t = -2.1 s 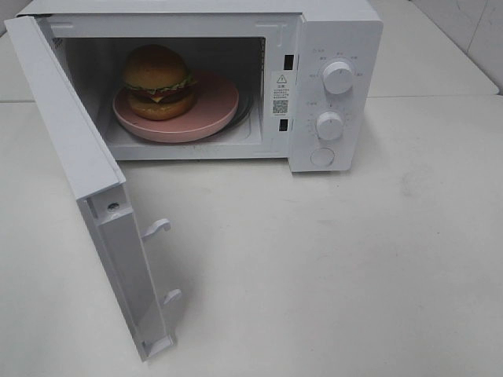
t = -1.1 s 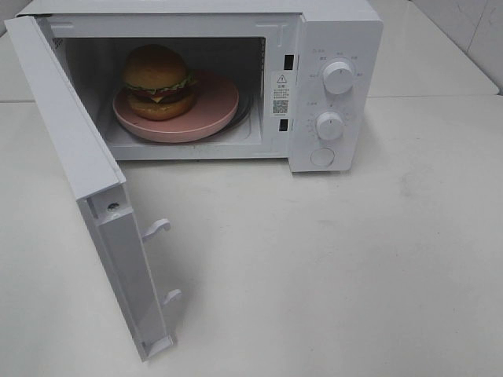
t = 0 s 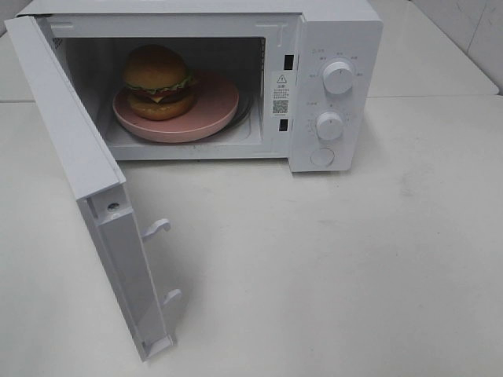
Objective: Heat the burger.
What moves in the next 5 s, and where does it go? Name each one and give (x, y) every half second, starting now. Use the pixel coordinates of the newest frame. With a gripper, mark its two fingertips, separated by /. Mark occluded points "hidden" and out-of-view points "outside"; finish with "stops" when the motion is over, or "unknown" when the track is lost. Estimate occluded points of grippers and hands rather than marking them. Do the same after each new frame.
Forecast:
white microwave door: (86, 179) (86, 179) (86, 179) (86, 179) (86, 179) (86, 179) (88, 178) (98, 174) (153, 132) (164, 109) (167, 101)
left gripper: outside outside outside outside outside outside outside (61, 156)/(64, 159) (105, 125)/(108, 129) (153, 90)/(158, 93) (202, 89)/(207, 91)

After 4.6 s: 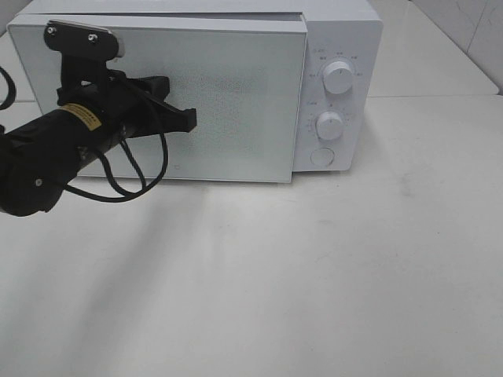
left gripper: (163, 83)/(167, 86) (212, 90)/(216, 93) (240, 98)/(244, 101) (234, 126)/(240, 129) (239, 159)/(246, 163) outside outside outside outside outside outside

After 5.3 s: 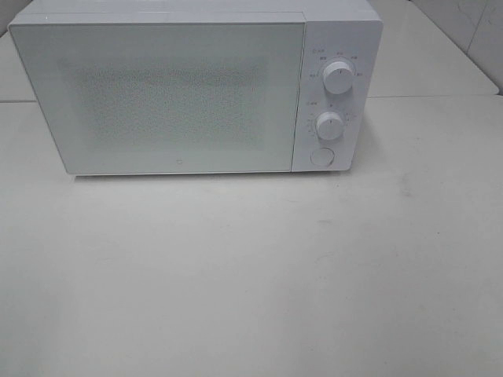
right gripper: outside outside outside outside outside outside (452, 67)/(457, 61) (414, 90)/(420, 86) (363, 122)/(368, 119) (337, 130)/(346, 128) (321, 129)/(335, 128)

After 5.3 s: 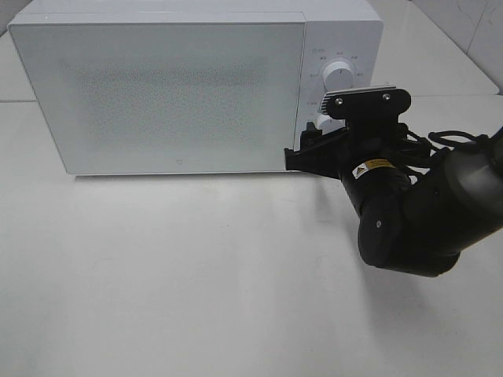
right gripper: (310, 129)/(328, 128) (303, 125)/(350, 124) (307, 124)/(354, 123) (307, 126)/(353, 125) (313, 125)/(346, 124) (316, 124)/(343, 124) (316, 122)/(342, 127) (319, 119)/(339, 131) (323, 117)/(335, 134) (327, 114)/(330, 137) (330, 113)/(327, 138)

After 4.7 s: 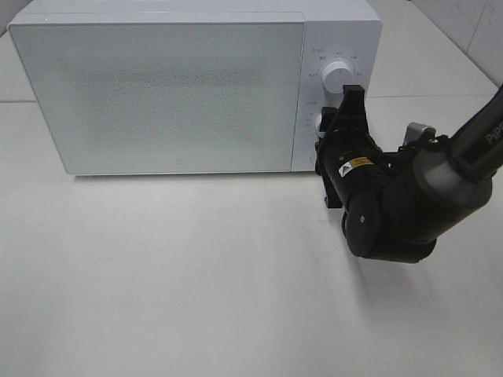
right gripper: (329, 113)/(329, 138) (331, 112)/(325, 138) (332, 112)/(325, 138) (331, 112)/(325, 139) (317, 106)/(309, 152) (308, 127)/(318, 178) (313, 158)/(331, 192) (340, 205)/(352, 190) (356, 232)/(365, 188) outside outside

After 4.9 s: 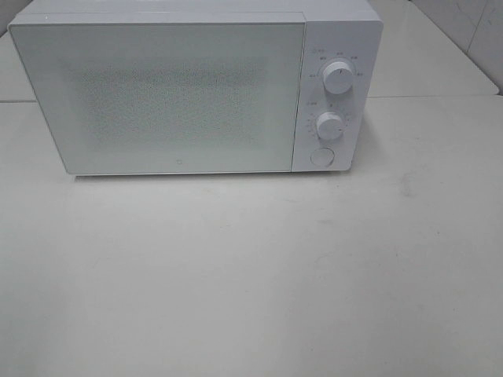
right gripper: outside outside outside outside outside outside outside (462, 52)/(467, 46) (440, 64)/(446, 59) (394, 121)/(399, 117) (349, 152)/(354, 148)

